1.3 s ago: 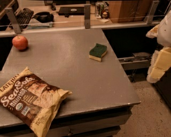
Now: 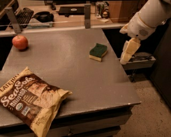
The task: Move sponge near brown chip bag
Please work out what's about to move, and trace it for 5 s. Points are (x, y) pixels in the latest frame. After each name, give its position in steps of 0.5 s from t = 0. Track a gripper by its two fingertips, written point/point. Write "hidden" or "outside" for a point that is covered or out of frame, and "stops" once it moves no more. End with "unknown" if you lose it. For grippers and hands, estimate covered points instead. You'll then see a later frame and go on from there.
green and yellow sponge: (98, 52) (98, 52) (98, 52) (98, 52) (97, 52) (95, 51) (90, 51) (78, 62) (70, 70) (69, 72) (68, 72)
robot gripper: (123, 63)/(121, 31) (113, 62)/(114, 34) (104, 61)/(107, 36) (96, 60)/(100, 40) (93, 58)/(96, 42) (91, 57)/(92, 41) (87, 57)/(85, 40) (76, 70)/(70, 51) (69, 79)/(62, 58) (67, 80)/(60, 60) (66, 81)/(60, 59)

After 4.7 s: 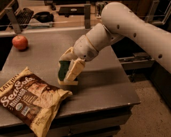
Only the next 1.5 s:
green and yellow sponge: (68, 73) (68, 72) (68, 74) (68, 76)
robot gripper: (66, 81)/(60, 61) (65, 81)/(60, 58) (77, 79)/(71, 52) (94, 75)/(87, 45)

